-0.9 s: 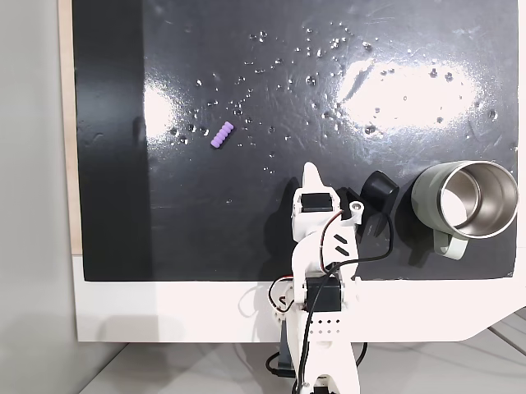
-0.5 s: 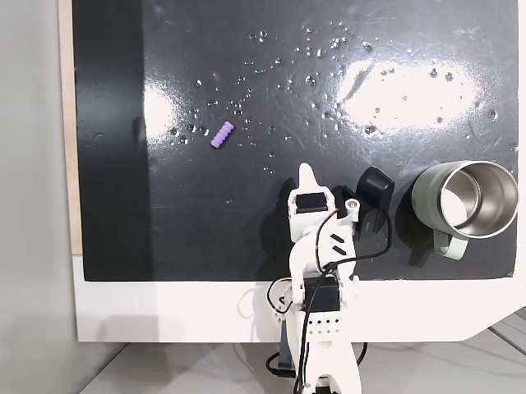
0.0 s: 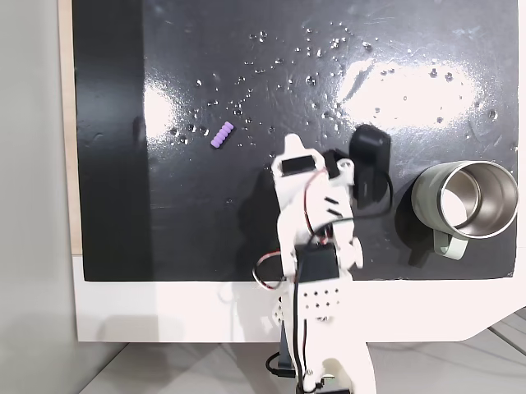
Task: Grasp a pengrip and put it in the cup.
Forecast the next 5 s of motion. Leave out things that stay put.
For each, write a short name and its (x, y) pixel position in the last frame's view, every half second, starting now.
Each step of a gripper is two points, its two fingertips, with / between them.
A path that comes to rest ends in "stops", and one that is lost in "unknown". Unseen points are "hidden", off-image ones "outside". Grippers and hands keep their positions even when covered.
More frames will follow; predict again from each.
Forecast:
purple ribbed pen grip: (222, 135) (222, 135) hidden hidden hidden hidden hidden (459, 153) (474, 190) (475, 206) (464, 198)
gripper: (290, 141)/(290, 141) (249, 126)/(244, 116) (230, 137)/(222, 124) (229, 141)/(223, 131) (228, 139)/(228, 138) (251, 119)/(251, 119) (379, 112)/(379, 111) (459, 169)/(460, 168) (482, 211)/(482, 210) (491, 214)/(491, 213) (492, 214)/(500, 190)

